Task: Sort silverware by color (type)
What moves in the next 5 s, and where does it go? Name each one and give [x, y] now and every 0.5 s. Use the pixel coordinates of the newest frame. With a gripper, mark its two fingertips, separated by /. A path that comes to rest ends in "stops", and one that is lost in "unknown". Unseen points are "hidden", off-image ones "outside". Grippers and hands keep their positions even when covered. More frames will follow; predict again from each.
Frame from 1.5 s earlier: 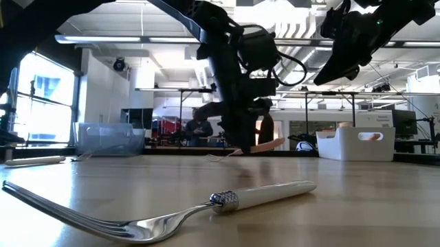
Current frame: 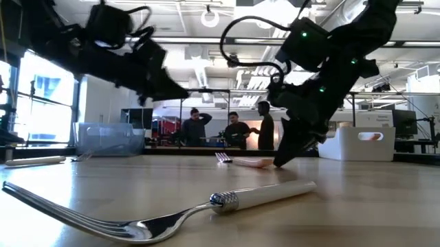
pink-handled fork: [245, 161] [241, 161] [237, 161] [236, 161] [242, 161] [272, 128] [312, 93] [333, 108] [343, 126] hidden hidden
robot's left gripper: [189, 96]/[189, 96] [167, 93]/[167, 92] [161, 97]/[161, 97] [162, 98]/[162, 98] [162, 96]/[162, 96] [161, 97]/[161, 97] [159, 100]/[159, 100] [159, 100]/[159, 100] [159, 102]/[159, 102] [153, 106]/[153, 106] [153, 107]/[153, 107]
robot's right gripper: [276, 166]/[276, 166] [235, 137]/[235, 137] [226, 139]/[239, 141] [224, 158]/[236, 160] [230, 165]/[234, 165] [237, 136]/[237, 136] [305, 96]/[306, 96] [337, 120]/[337, 120] [345, 122]/[346, 122] [349, 132]/[349, 132] [348, 141]/[350, 140]

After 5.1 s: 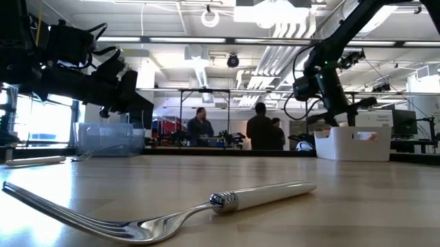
robot's left gripper: [153, 107]/[153, 107] [153, 106]/[153, 106] [153, 108]/[153, 108] [151, 120]/[152, 120] [168, 127]/[168, 127] [144, 126]/[144, 126] [83, 141]/[83, 141] [81, 136]/[81, 136] [99, 133]/[99, 133] [114, 111]/[114, 111] [132, 112]/[132, 112]
robot's right gripper: [349, 141]/[354, 140] [332, 124]/[340, 123] [341, 125]/[341, 125] [300, 98]/[300, 98] [265, 65]/[265, 65] [267, 56]/[267, 56] [266, 54]/[266, 54] [266, 55]/[266, 55] [266, 55]/[266, 55] [253, 48]/[253, 48] [232, 64]/[231, 65]

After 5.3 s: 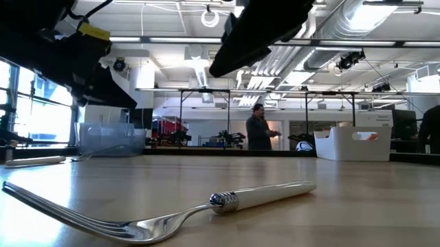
white-handled fork: [172, 211] [172, 211] [172, 211] [172, 211] [186, 203] [252, 184] [326, 177] [334, 180] stops
robot's left gripper: [136, 105]/[136, 105] [138, 102]/[138, 102] [138, 103]/[138, 103] [137, 103]/[137, 103] [137, 103]/[137, 103] [138, 103]/[138, 103] [138, 103]/[138, 103] [138, 102]/[138, 102] [138, 102]/[138, 102] [138, 103]/[138, 103] [137, 90]/[137, 90]
robot's right gripper: [221, 62]/[215, 71] [233, 117]/[210, 132] [295, 152]/[254, 155] [298, 194]/[258, 180] [285, 207]/[274, 203] [310, 160]/[304, 161] [414, 77]/[414, 78] [321, 107]/[317, 114] [299, 134]/[299, 138] [288, 156]/[289, 158] [295, 179]/[294, 177]

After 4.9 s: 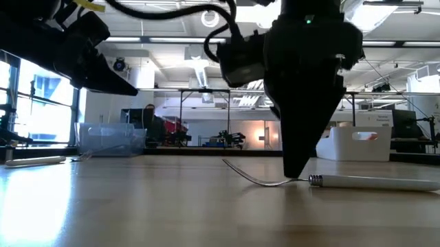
white-handled fork: [334, 180] [346, 172] [359, 136] [390, 88] [423, 85] hidden hidden hidden hidden hidden hidden
robot's right gripper: [292, 170]/[291, 169] [302, 184]/[301, 183] [315, 142]/[315, 142] [364, 59]/[364, 59] outside outside outside outside outside outside outside

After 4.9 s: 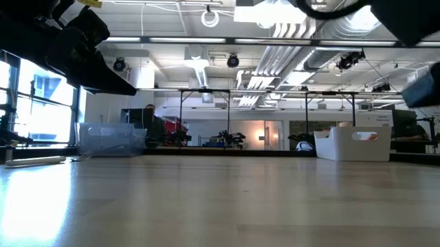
robot's right gripper: outside outside outside outside [438, 107]/[438, 107] outside outside outside outside outside outside

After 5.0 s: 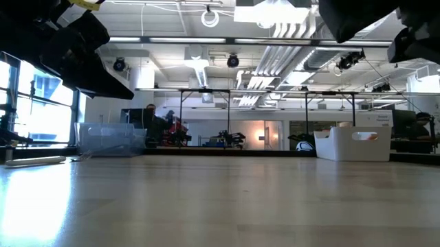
white-handled fork: hidden hidden hidden hidden [437, 200] [433, 206] [433, 206] [433, 206] [431, 109] [430, 12] hidden
robot's right gripper: outside outside outside outside outside [363, 117]/[363, 117] outside/[428, 157] outside [432, 164]/[432, 164] outside outside

